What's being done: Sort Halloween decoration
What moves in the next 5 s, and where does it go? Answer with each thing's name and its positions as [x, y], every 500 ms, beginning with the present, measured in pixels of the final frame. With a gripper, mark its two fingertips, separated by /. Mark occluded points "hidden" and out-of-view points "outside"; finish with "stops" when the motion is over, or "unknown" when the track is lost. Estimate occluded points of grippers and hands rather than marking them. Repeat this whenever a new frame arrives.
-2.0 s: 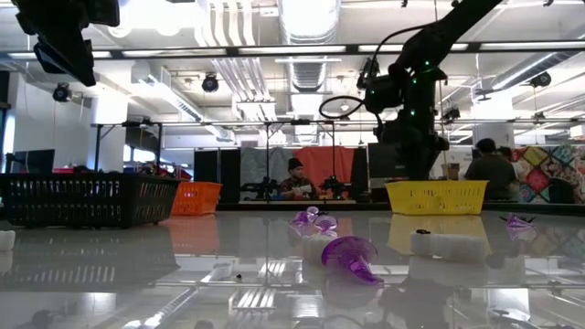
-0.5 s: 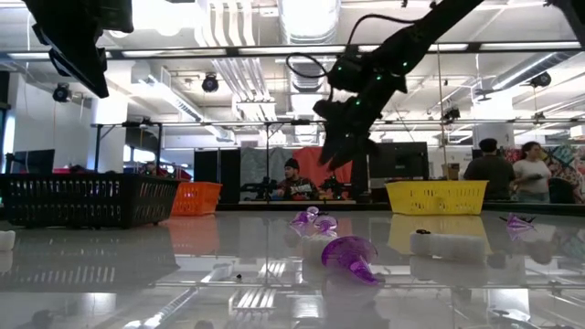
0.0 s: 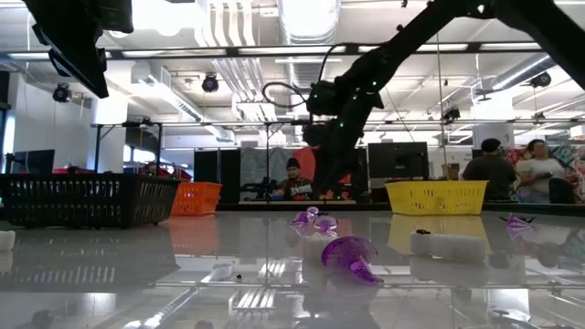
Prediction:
purple spinning top: [312, 214] [312, 214] [312, 214] [312, 214] [312, 214] [312, 214] [312, 214] [312, 214] [311, 214] [311, 214] [301, 208]
robot's right gripper: [316, 195]/[322, 198] [317, 206]/[322, 209] [315, 206]/[321, 209] [315, 206]/[321, 209] [319, 206]/[324, 209] [312, 185]/[316, 188] [326, 209]/[328, 211] [317, 206]/[319, 208] [315, 217]/[318, 219] [309, 215]/[311, 216] [310, 218]/[310, 218]

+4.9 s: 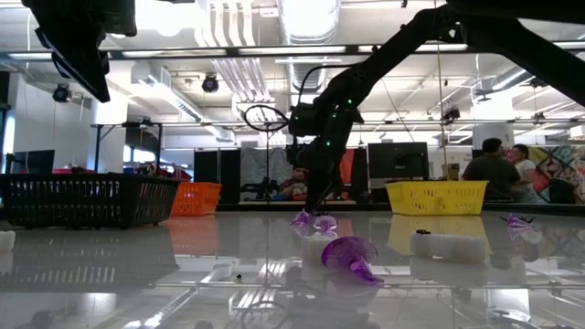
purple spinning top: [311, 214] [273, 194] [236, 174] [202, 164] hidden hidden hidden hidden hidden hidden hidden
robot's left gripper: [105, 100]/[104, 94] [105, 100]/[103, 94] [107, 95]/[106, 89] [112, 94]/[111, 89] [114, 93]/[113, 87] [103, 92]/[102, 84] [59, 91]/[51, 80] outside outside outside outside
robot's right gripper: [312, 221]/[313, 221] [298, 195]/[298, 195] [242, 161]/[242, 161] [202, 165]/[202, 165] [188, 169]/[188, 170] [198, 165]/[204, 171] [261, 132]/[266, 139] [260, 65]/[267, 77] [262, 41]/[272, 54] [261, 28]/[274, 44] [262, 26]/[274, 41]

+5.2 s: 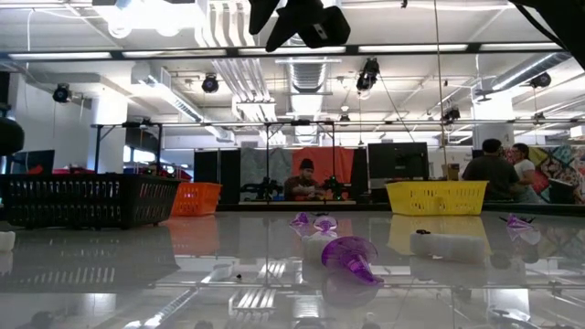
white plastic vampire teeth: hidden hidden [57, 71] [152, 43] [182, 20] [191, 20] [192, 19] [193, 19] [193, 19] [198, 22] [213, 33]
robot's left gripper: outside outside [56, 85]/[55, 84] [154, 55]/[154, 55] [184, 26]/[184, 26] [196, 29]/[196, 29] [196, 25]/[196, 25] [197, 26]/[197, 26] [197, 27]/[197, 26] [204, 30]/[202, 27] [205, 32]/[201, 27]
robot's right gripper: [262, 25]/[274, 39] [264, 18]/[274, 32] [245, 4]/[253, 19] outside outside/[197, 7] [196, 1]/[205, 15] [204, 12]/[208, 18] [197, 2]/[206, 15] [196, 6]/[201, 14] [202, 12]/[202, 13] [215, 22]/[215, 22]

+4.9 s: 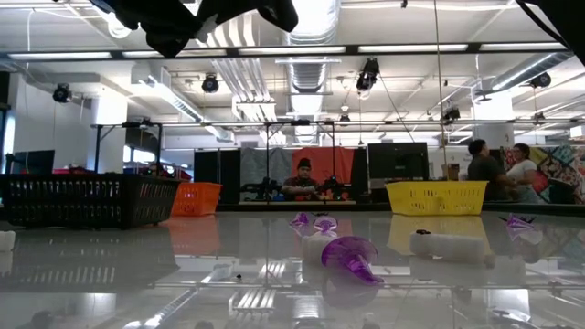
white plastic vampire teeth: [204, 27] [248, 58] [307, 96] [345, 112] [378, 121] [395, 143] [412, 164] [426, 182] hidden hidden hidden
robot's left gripper: [205, 33]/[202, 28] [202, 27]/[198, 22] [188, 44]/[186, 41] [173, 56]/[171, 54] [173, 58]/[173, 56] [174, 61]/[175, 61] [175, 63]/[175, 62] [169, 71]/[169, 71] [166, 72]/[166, 72] [156, 70]/[156, 70] [144, 73]/[143, 73]
robot's right gripper: [210, 19]/[211, 19] [249, 47]/[250, 48] [318, 94]/[318, 95] [333, 105]/[333, 105] [378, 121]/[378, 121] [421, 152]/[421, 152] [428, 177]/[428, 177] [426, 174]/[432, 173] [409, 141]/[416, 143] [419, 133]/[428, 136] [369, 122]/[388, 130]

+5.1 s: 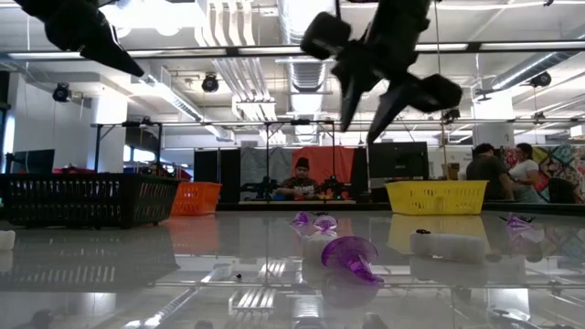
purple spinning top: [325, 224] [325, 224] [325, 224] [325, 224] [325, 222] [296, 196] [229, 148] [207, 126] [208, 134] [211, 148] hidden
robot's left gripper: [142, 75]/[141, 75] [140, 73]/[140, 73] [140, 71]/[139, 71] [139, 70]/[139, 71] [139, 70]/[139, 70] [132, 60]/[131, 60] [125, 60]/[124, 59] stops
robot's right gripper: [349, 127]/[371, 137] [301, 187]/[330, 195] [321, 209]/[350, 210] [325, 222]/[349, 222] [333, 221]/[334, 221] [302, 190]/[302, 190] [230, 141]/[230, 141] [205, 123]/[205, 123] [213, 129]/[214, 129] [212, 149]/[212, 149] [202, 158]/[202, 158]

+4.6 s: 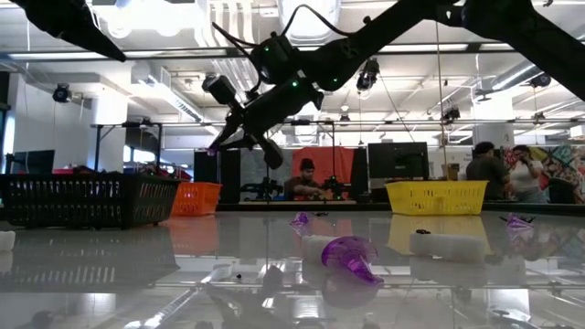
robot's right gripper: [211, 150]/[211, 150] [198, 159]/[198, 159] [191, 142]/[195, 147] [194, 116]/[201, 127] [271, 121]/[282, 129] [375, 112]/[384, 115] [502, 92]/[517, 91] outside outside outside outside

